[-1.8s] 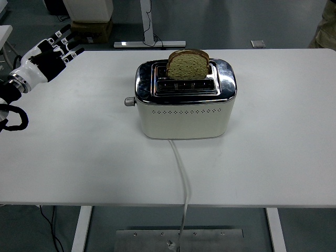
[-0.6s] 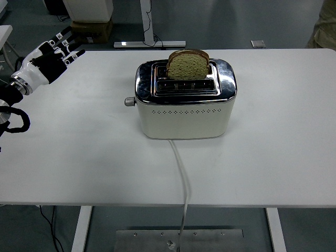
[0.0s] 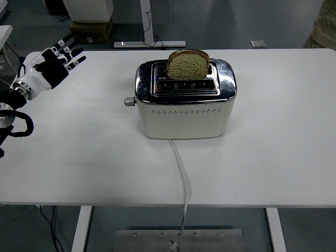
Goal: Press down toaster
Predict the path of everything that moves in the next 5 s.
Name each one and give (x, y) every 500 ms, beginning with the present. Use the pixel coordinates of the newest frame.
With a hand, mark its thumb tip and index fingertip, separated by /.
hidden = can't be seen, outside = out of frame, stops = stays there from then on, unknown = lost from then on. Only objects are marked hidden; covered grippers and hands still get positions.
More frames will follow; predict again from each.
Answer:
black and white robot hand: (85, 58)/(72, 35) (85, 59)/(72, 36) (75, 48)/(63, 22) (61, 55)/(58, 16) (60, 95)/(70, 57) (63, 127)/(85, 90) (81, 128)/(104, 92) (85, 127)/(110, 90) (92, 129)/(119, 93) (88, 133)/(115, 96) (88, 135)/(115, 98)

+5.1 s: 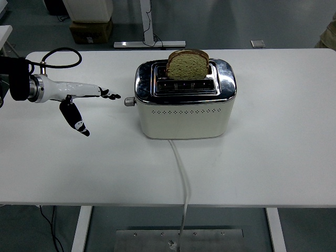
silver toaster lever: (130, 101) (130, 101) (130, 101) (130, 102) (130, 104) (131, 106) (132, 109) (132, 112) stops
slice of bread: (188, 68) (188, 68) (188, 68) (188, 68) (188, 70) (188, 74) (188, 77) (188, 80) stops
black and white robot hand: (89, 135)/(115, 98) (91, 135)/(118, 99) (94, 134)/(120, 99) (97, 136)/(123, 101) (98, 140)/(123, 104) (100, 141)/(124, 106) (102, 144)/(125, 110) (103, 147)/(126, 113) (103, 150)/(125, 116) (102, 151)/(125, 118) (101, 151)/(123, 118)

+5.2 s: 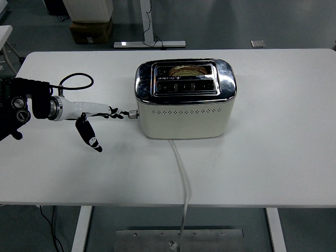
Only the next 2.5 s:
silver toaster lever: (133, 114) (130, 101) stops
slice of bread: (188, 81) (187, 68) stops
black and white robot hand: (101, 151)/(123, 118) (100, 140)/(120, 106) (104, 98)/(121, 57) (103, 44)/(107, 11) (87, 19)/(77, 2) (77, 22)/(66, 5)

